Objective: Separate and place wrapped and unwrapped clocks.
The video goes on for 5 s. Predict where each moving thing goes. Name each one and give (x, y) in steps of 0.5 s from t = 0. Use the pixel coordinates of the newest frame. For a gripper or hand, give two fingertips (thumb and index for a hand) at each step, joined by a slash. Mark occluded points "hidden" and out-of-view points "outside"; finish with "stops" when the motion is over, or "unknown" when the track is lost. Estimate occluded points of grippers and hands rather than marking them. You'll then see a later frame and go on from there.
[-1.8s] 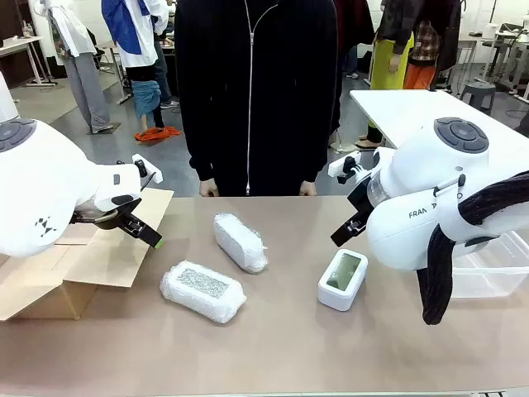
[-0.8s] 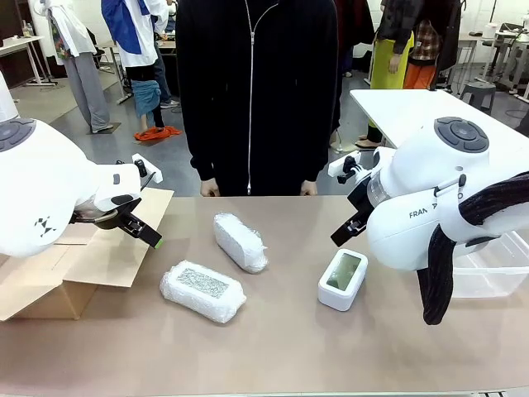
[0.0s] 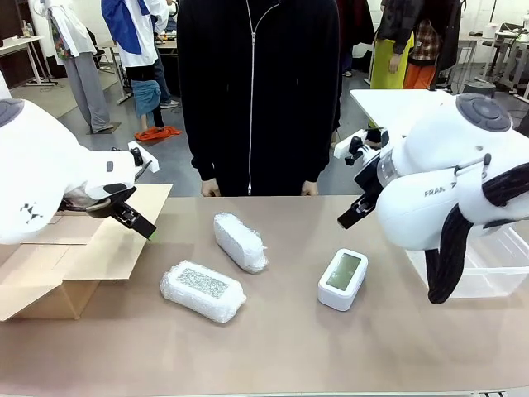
hand on the left: (218, 197)/(212, 198) (218, 197)/(212, 198) (217, 197)/(212, 198) (217, 197)/(211, 198) (217, 197)/(211, 198) (217, 197)/(211, 198) (217, 197)/(211, 198) (218, 197)/(211, 198) (219, 197)/(212, 196) (232, 176)/(218, 190) (242, 162)/(224, 185)
robot's left gripper: (152, 236)/(125, 217) (130, 217)/(111, 190) (76, 186)/(64, 153) (14, 168)/(12, 135) outside outside outside stops
robot's right gripper: (369, 202)/(343, 223) (382, 176)/(362, 199) (411, 151)/(395, 172) (414, 130)/(406, 152) (404, 150)/(399, 169) (431, 153)/(430, 176) (453, 150)/(454, 175) (459, 145)/(459, 170) stops

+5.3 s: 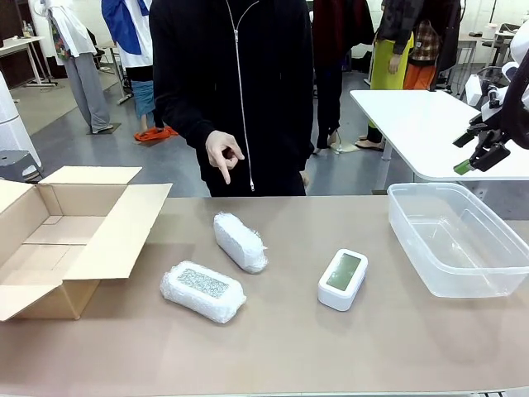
hand on the left: (243, 159)/(228, 183) (244, 156)/(228, 180) (247, 155)/(230, 180) (248, 155)/(230, 180) (249, 155)/(231, 179) (252, 155)/(236, 179) stops
robot's left gripper: outside outside (4, 161)/(13, 135) (37, 177)/(64, 151) (90, 184)/(124, 162) (140, 195)/(173, 178) (183, 208)/(215, 192) (200, 229)/(232, 215) (214, 239)/(245, 227) (218, 236)/(249, 224) (214, 244)/(245, 233)

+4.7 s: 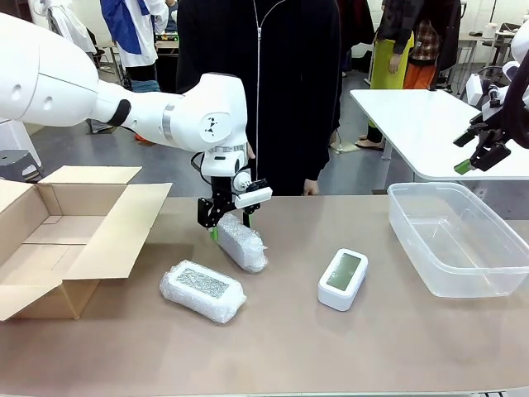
bubble-wrapped clock: (241, 242) (241, 242) (238, 244) (236, 245) (236, 238) (234, 222) (232, 207) (231, 199) stops
hand on the left: (254, 157)/(237, 181) (254, 158)/(237, 181) (253, 159)/(236, 182) (249, 160)/(233, 182) (227, 174)/(217, 185) (215, 189)/(209, 191) (216, 196)/(211, 196) stops
robot's left gripper: (215, 239)/(247, 227) (214, 245)/(244, 234) (220, 245)/(237, 239) (226, 241)/(231, 240) (225, 240)/(231, 238) (220, 217)/(236, 209) (220, 202)/(227, 199) (217, 196)/(230, 189) stops

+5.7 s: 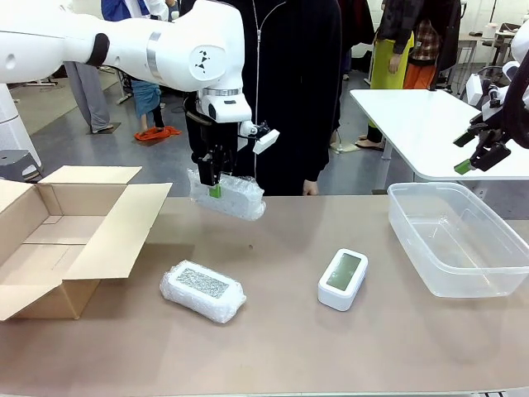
bubble-wrapped clock: (227, 195) (193, 180) (159, 164) (104, 171) (75, 188) (64, 205) (56, 222) (48, 238) stops
robot's left gripper: (215, 196)/(225, 187) (197, 175)/(203, 165) (157, 168)/(156, 158) (105, 176)/(99, 164) (75, 196)/(70, 187) (57, 213)/(52, 205) (54, 230)/(49, 222) (51, 231)/(44, 217) (51, 228)/(43, 212) (48, 211)/(36, 196) (53, 198)/(37, 184)

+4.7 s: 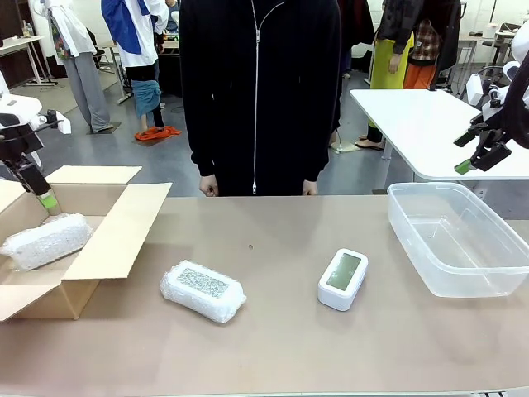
hand on the left: (217, 196)/(211, 194) (217, 196)/(211, 194) (217, 196)/(212, 194) (217, 196)/(212, 194) (217, 196)/(212, 194) (217, 196)/(212, 194) (217, 196)/(212, 194) (217, 196)/(212, 194) (217, 196)/(212, 194) (219, 195)/(213, 193) (231, 98)/(224, 99)
robot's left gripper: (51, 205)/(36, 191) (54, 195)/(35, 181) (55, 195)/(36, 181) (55, 195)/(36, 181) (55, 195)/(36, 181) (38, 188)/(25, 169) outside outside outside stops

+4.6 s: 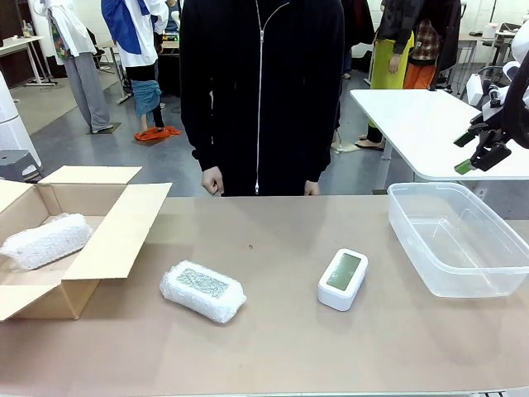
hand on the left: (222, 193)/(216, 187) (233, 74)/(226, 77) (228, 179)/(198, 206) (230, 175)/(201, 202) (233, 171)/(205, 198) (235, 167)/(208, 194) (236, 168)/(210, 194) (238, 169)/(213, 196) (240, 170)/(216, 197) stops
robot's left gripper: outside outside outside outside outside (2, 200)/(34, 179) (52, 208)/(85, 185) (118, 223)/(150, 203) (164, 239)/(189, 217) (172, 271)/(196, 247) (178, 291)/(204, 267)

